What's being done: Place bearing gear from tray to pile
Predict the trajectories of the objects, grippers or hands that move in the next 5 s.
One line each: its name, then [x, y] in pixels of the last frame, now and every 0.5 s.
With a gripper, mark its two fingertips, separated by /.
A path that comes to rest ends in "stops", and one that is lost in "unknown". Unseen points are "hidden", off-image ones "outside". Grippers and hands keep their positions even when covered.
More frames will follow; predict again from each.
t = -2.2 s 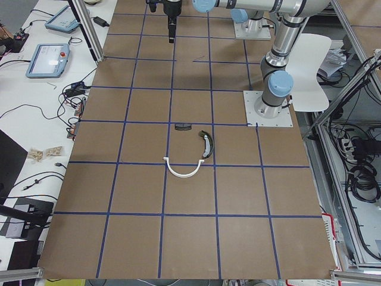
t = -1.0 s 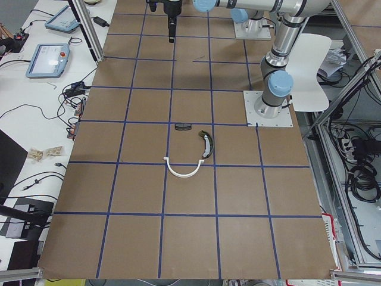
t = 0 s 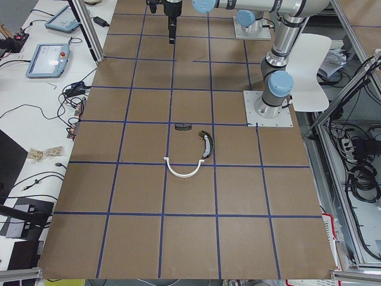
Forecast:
robot's left gripper: [171, 44]/[171, 32] [167, 45]/[167, 32] [171, 46]/[170, 34] [175, 47]/[173, 35] [176, 46]/[176, 34] [171, 45]/[171, 34] [179, 51]/[178, 39] [186, 59]/[185, 49] [189, 70]/[188, 60] [189, 72]/[187, 63] [187, 71]/[186, 64]
robot's right gripper: outside [180, 9]/[179, 8] [183, 33]/[183, 33] [188, 59]/[188, 58] [189, 66]/[189, 64] [181, 51]/[182, 45] [180, 17]/[179, 11] outside outside outside outside

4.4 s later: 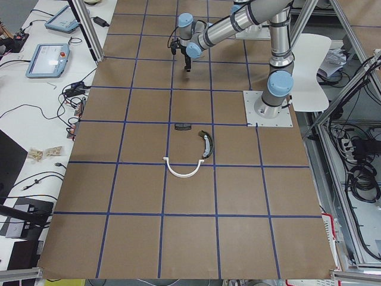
small black bearing gear: [186, 67] [186, 69] [183, 72] [180, 75] [176, 78] [176, 96] [176, 116] [176, 131] [176, 135] [177, 140] [177, 141]
small black bearing gear: hidden hidden hidden hidden hidden hidden hidden hidden hidden [180, 16] [182, 29]
robot's left gripper: [189, 72]/[188, 63] [188, 72]/[186, 64] [186, 69]/[186, 67] [184, 66]/[184, 64] [177, 77]/[177, 76] [173, 106]/[173, 105] [175, 123]/[175, 121] [177, 131]/[177, 130] [176, 134]/[177, 124] [170, 113]/[170, 101] [166, 72]/[166, 61]
robot's right gripper: outside outside outside outside outside outside outside outside outside [181, 7]/[182, 6] [182, 32]/[184, 30]

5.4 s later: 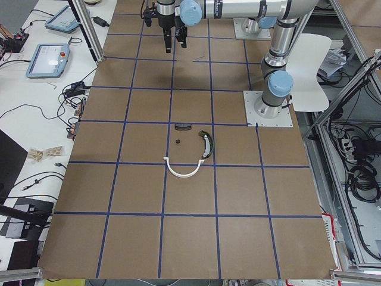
small black bearing gear: [184, 46] [187, 60] [189, 64] [190, 68] [190, 68] [190, 68] [190, 69] [190, 69] [183, 78] [171, 93] [167, 120]
robot's left gripper: [168, 53]/[167, 42] [171, 52]/[170, 40] [173, 53]/[171, 42] [173, 54]/[172, 43] [180, 58]/[178, 49] [187, 69]/[185, 60] [191, 73]/[189, 64] [190, 73]/[189, 67] [188, 71]/[187, 68] [172, 85]/[172, 82] [167, 124]/[168, 121]
robot's right gripper: [185, 47]/[186, 46] [188, 63]/[190, 61] [187, 65]/[189, 62] [176, 44]/[182, 40] [179, 18]/[184, 12] outside outside stops

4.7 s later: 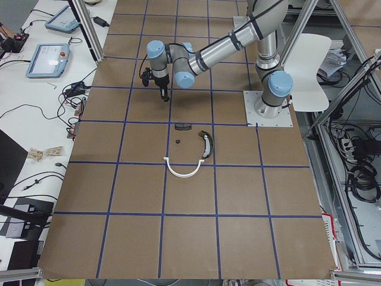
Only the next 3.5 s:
small black bearing gear: [166, 99] [168, 130] [172, 139] [174, 147] stops
robot's left gripper: [167, 101]/[167, 98] [168, 134]/[168, 130] [170, 145]/[171, 141] [171, 147]/[172, 137] [163, 125]/[165, 111] [165, 69]/[162, 56] [176, 46]/[174, 34] [177, 48]/[176, 36]

